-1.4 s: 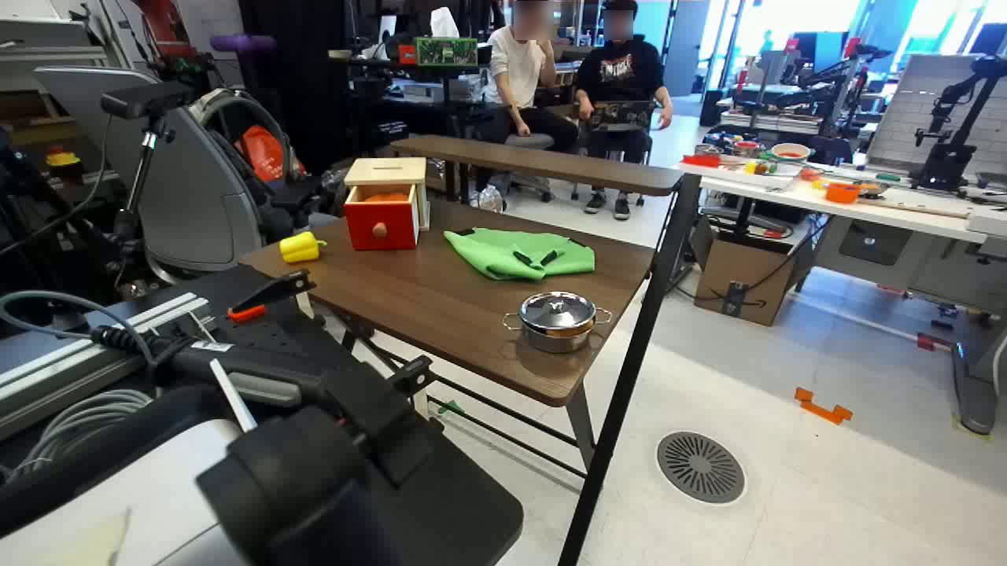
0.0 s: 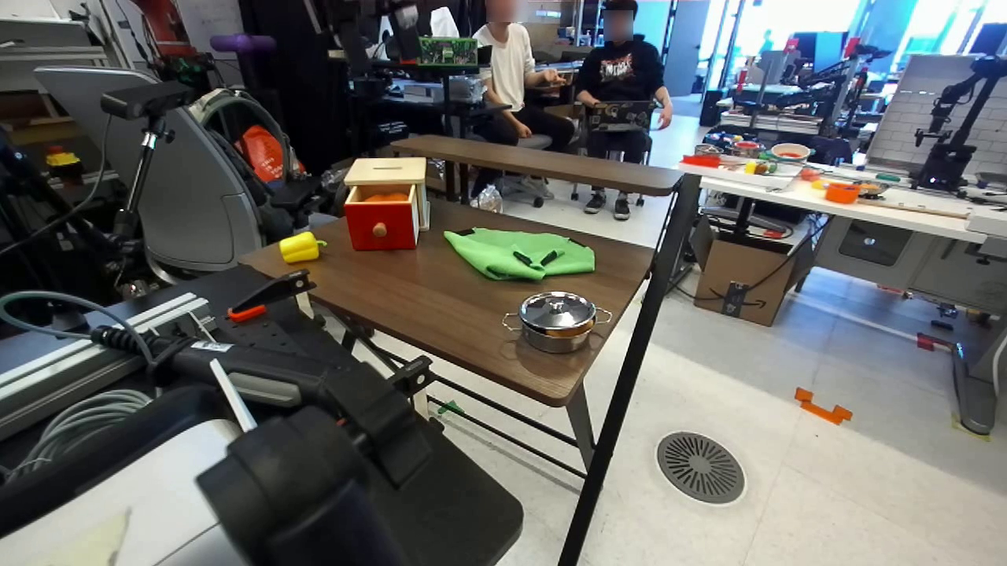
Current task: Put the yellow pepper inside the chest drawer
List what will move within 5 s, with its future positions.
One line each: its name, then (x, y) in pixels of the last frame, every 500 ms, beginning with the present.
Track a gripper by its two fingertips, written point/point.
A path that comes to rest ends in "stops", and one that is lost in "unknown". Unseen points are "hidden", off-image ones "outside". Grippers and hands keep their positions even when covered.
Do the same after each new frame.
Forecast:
yellow pepper: (300, 247) (300, 247) (300, 247) (300, 242) (300, 238) (306, 228) (332, 197) (354, 173) (363, 183) (370, 190) (374, 189)
gripper: (413, 60)/(366, 72) (348, 158)/(314, 141) (313, 221)/(288, 197) (313, 251)/(290, 227) (306, 256)/(293, 243) (322, 237)/(308, 226) (347, 197)/(333, 186) (375, 186)/(361, 175) (385, 195)/(372, 183) (387, 202)/(375, 190) (392, 199)/(380, 187)

